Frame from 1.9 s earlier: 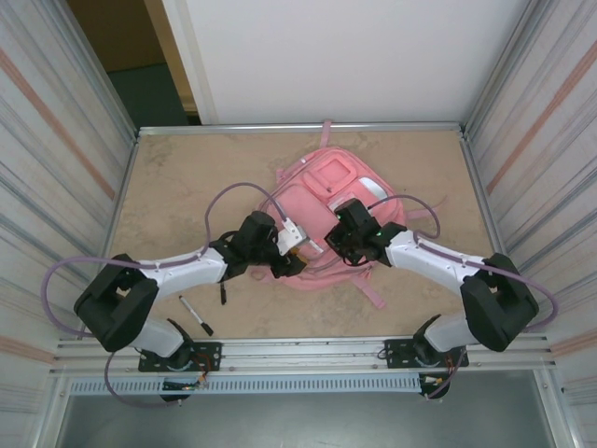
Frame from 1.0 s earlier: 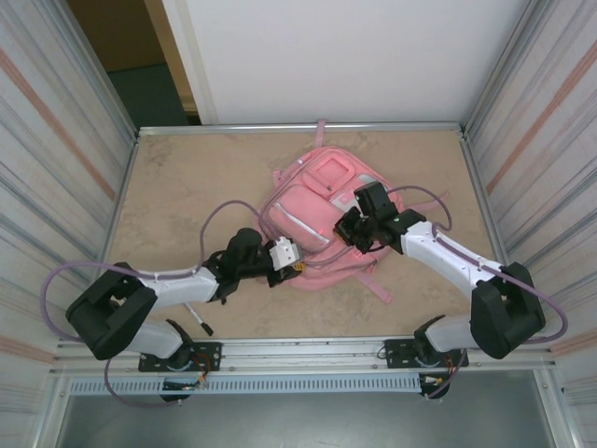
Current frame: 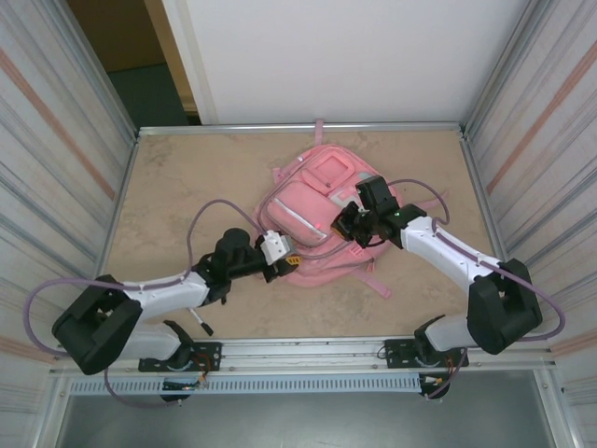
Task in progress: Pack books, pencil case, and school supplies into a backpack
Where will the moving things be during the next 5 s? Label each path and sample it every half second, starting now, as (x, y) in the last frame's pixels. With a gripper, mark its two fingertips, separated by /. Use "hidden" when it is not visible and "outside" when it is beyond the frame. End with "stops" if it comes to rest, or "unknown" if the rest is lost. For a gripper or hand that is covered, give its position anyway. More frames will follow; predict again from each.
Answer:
pink backpack: (327, 215) (327, 215) (326, 214) (325, 211) (323, 210) (321, 211) (327, 213) (335, 206) (343, 199) (349, 194) (346, 194)
robot's left gripper: (297, 245)/(303, 258) (301, 247)/(306, 257) (297, 241)/(304, 254) (289, 237)/(299, 250) (296, 238)/(301, 249) (300, 244)/(300, 244) (293, 239)/(293, 239) (295, 251)/(295, 251) (319, 230)/(327, 237) (336, 236)/(346, 240) (335, 224)/(350, 226)
robot's right gripper: (333, 224)/(334, 224) (332, 223)/(332, 223) (330, 221)/(330, 221) (328, 219)/(328, 219) (324, 218)/(324, 218) (323, 220)/(323, 220) (347, 217)/(347, 217) (372, 194)/(381, 207) (370, 211)/(382, 226) (367, 217)/(369, 219) (360, 204)/(361, 206)

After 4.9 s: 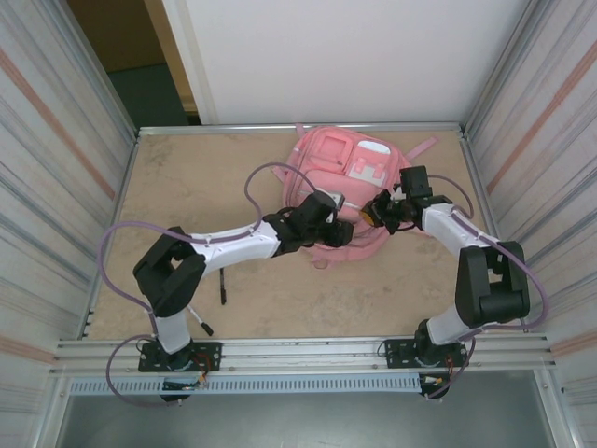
pink backpack: (347, 193) (344, 195) (344, 197) (332, 200) (330, 203) stops
robot's left gripper: (337, 227)/(351, 231) (328, 225)/(343, 225) (329, 222)/(329, 222) (309, 223)/(309, 223) (342, 232)/(343, 232) (321, 233)/(322, 233) (302, 224)/(305, 227) (286, 216)/(292, 224) (296, 224)/(302, 242) (335, 213)/(339, 234) (332, 200)/(333, 203)
robot's right gripper: (363, 210)/(363, 211) (357, 205)/(357, 206) (358, 205)/(358, 206) (364, 198)/(368, 206) (353, 202)/(361, 220) (361, 219)/(361, 219) (359, 217)/(359, 218) (363, 215)/(365, 218) (358, 210)/(363, 217) (352, 205)/(352, 205) (350, 201)/(357, 211)

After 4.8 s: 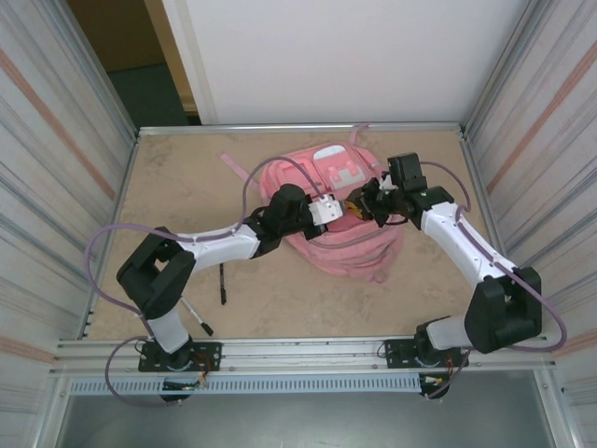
white marker with black cap: (196, 315) (196, 315) (196, 315) (196, 315) (196, 315) (197, 309) (205, 289) (230, 273) (260, 264) (315, 241) (379, 225)
robot's left gripper: (336, 208)/(337, 210) (329, 190)/(330, 192) (314, 191)/(324, 204) (209, 234)/(234, 229) (184, 309)/(201, 293) (193, 309)/(199, 302) (192, 285)/(194, 282) (227, 266)/(230, 264) (242, 262)/(248, 257) (269, 235)/(287, 234) (331, 232)/(333, 257)
robot's right gripper: (347, 198)/(350, 203) (360, 243)/(372, 250) (331, 276)/(348, 272) (294, 264)/(315, 254) (294, 256)/(319, 244) (298, 252)/(324, 241) (286, 262)/(311, 251) (236, 285)/(257, 278) (242, 283)/(244, 283) (298, 246)/(300, 246) (378, 230)/(381, 231)

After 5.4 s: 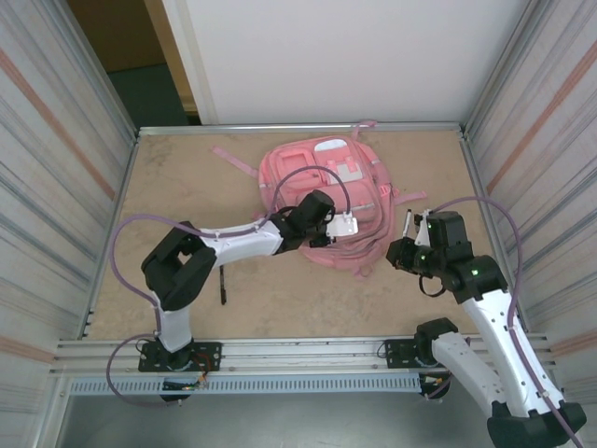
pink backpack: (327, 201) (332, 212) (337, 216) stops
white marker with black cap: (403, 239) (386, 243) hidden hidden hidden hidden hidden hidden hidden hidden hidden
black pen: (222, 280) (222, 280) (222, 280) (222, 280) (222, 280) (222, 280) (222, 280) (225, 279) (242, 266) (272, 249) (290, 248)
robot's left gripper: (337, 221)/(338, 224) (341, 210)/(342, 212) (349, 208)/(350, 209) (347, 202)/(348, 203) (338, 206)/(343, 213) (272, 226)/(285, 230) (218, 273)/(234, 271) (228, 277)/(233, 276) (245, 251)/(246, 251) (279, 247)/(280, 247) (284, 252)/(296, 245)
robot's right gripper: (390, 247)/(393, 248) (370, 248)/(372, 250) (357, 225)/(358, 228) (348, 210)/(354, 224) (375, 215)/(386, 227) (384, 229)/(401, 236) (375, 226)/(392, 233) (375, 227)/(392, 233) (333, 245)/(349, 247) (278, 263)/(295, 260) (281, 257)/(284, 257)

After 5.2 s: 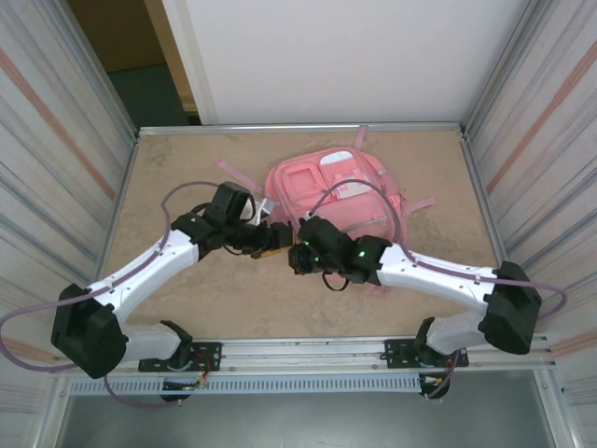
pink backpack: (337, 214) (337, 214) (337, 214) (336, 212) (335, 212) (337, 217) (337, 217) (337, 217) (339, 217) (333, 217) (316, 220)
black pen: (297, 247) (348, 245) (406, 243) (400, 247) (380, 250) hidden hidden hidden hidden hidden hidden
robot's left gripper: (283, 249)/(296, 243) (316, 228)/(326, 248) (350, 232)/(352, 250) (351, 237)/(351, 237) (348, 206)/(348, 206) (354, 211)/(354, 211) (354, 205)/(354, 205) (337, 212)/(343, 216) (307, 227)/(319, 226) (317, 231)/(317, 231) (304, 241)/(304, 241)
robot's right gripper: (291, 252)/(294, 252) (375, 221)/(377, 222) (402, 242)/(405, 243) (398, 252)/(400, 253) (359, 247)/(361, 249) (351, 220)/(354, 227) (356, 214)/(363, 226) (384, 241)/(397, 251) (378, 241)/(394, 251) (349, 247)/(366, 253) (352, 230)/(358, 233)

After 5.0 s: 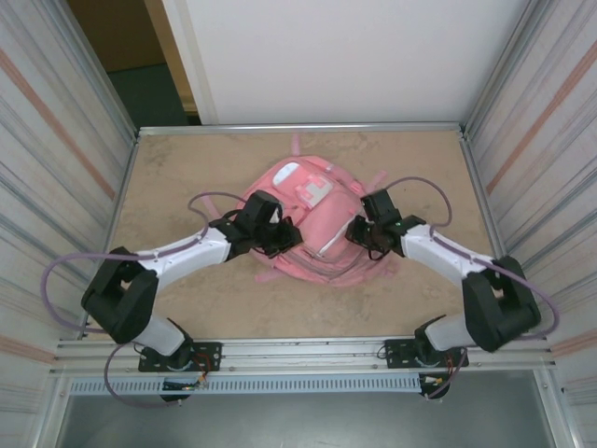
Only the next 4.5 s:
pink backpack: (315, 220) (302, 217) (294, 216) (295, 216) (296, 214) (298, 207) (299, 189) stops
robot's left gripper: (304, 241)/(304, 241) (298, 239)/(298, 239) (297, 238)/(297, 238) (298, 239)/(298, 239) (298, 237)/(298, 237) (291, 227)/(291, 227) (279, 209)/(284, 206) (284, 229)/(293, 222) (290, 231)/(300, 223) (292, 226)/(301, 217)
robot's right gripper: (351, 229)/(358, 232) (330, 211)/(345, 216) (306, 251)/(322, 258) (302, 242)/(313, 249) (316, 247)/(317, 247) (333, 241)/(333, 241) (314, 259)/(324, 256) (311, 232)/(329, 226) (315, 232)/(317, 231) (304, 232)/(305, 232)

